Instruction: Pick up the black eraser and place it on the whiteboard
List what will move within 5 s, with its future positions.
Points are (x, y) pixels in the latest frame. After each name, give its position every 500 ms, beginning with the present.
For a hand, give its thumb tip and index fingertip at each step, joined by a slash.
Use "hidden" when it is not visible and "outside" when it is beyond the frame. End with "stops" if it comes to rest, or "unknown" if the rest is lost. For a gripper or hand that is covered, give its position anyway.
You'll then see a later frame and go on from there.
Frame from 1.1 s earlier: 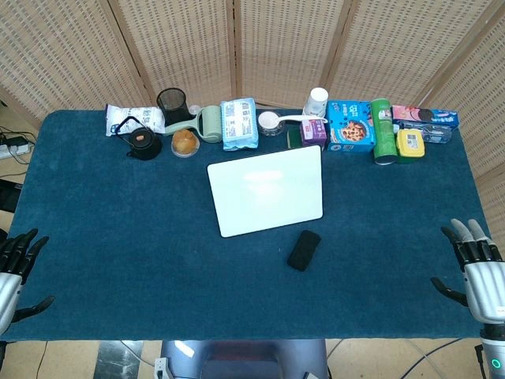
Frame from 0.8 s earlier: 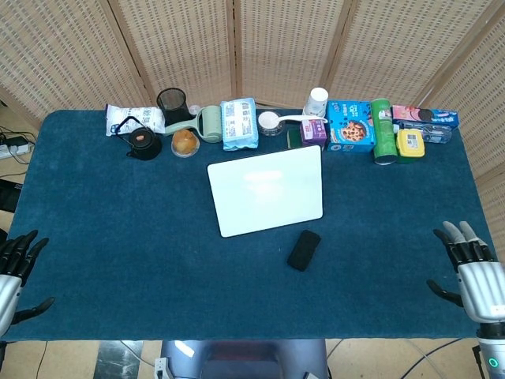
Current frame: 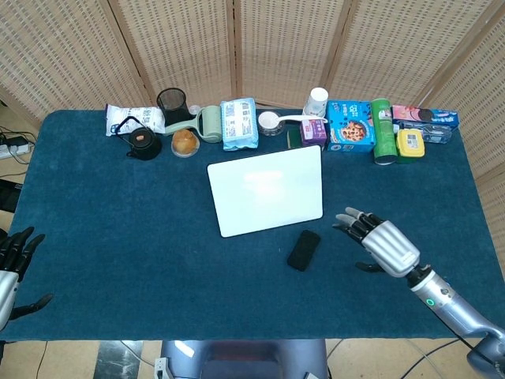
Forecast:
black eraser: (304, 250) (304, 250) (304, 250) (305, 251) (309, 253) (311, 253) (310, 237) (306, 216) (304, 196) (301, 183) (293, 181)
right robot hand: (356, 264)/(332, 226) (313, 260)/(291, 238) (303, 265)/(280, 244) (300, 267)/(281, 248) (300, 267)/(286, 250) (305, 268)/(290, 249) (308, 250)/(295, 227) (303, 229)/(301, 204) (297, 207)/(304, 183) (293, 194)/(305, 171) (286, 193)/(295, 168)

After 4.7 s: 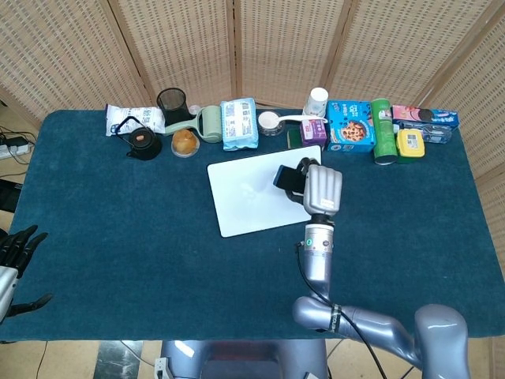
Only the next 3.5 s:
black eraser: (295, 182) (292, 181) (289, 186) (284, 187) (281, 191) (283, 199) stops
right robot hand: (287, 193)/(299, 169) (285, 193)/(292, 168) (282, 197)/(287, 173) (278, 200)/(282, 164) (275, 202)/(278, 156) (275, 203)/(277, 156) (287, 202)/(288, 154) (341, 219)/(334, 172)

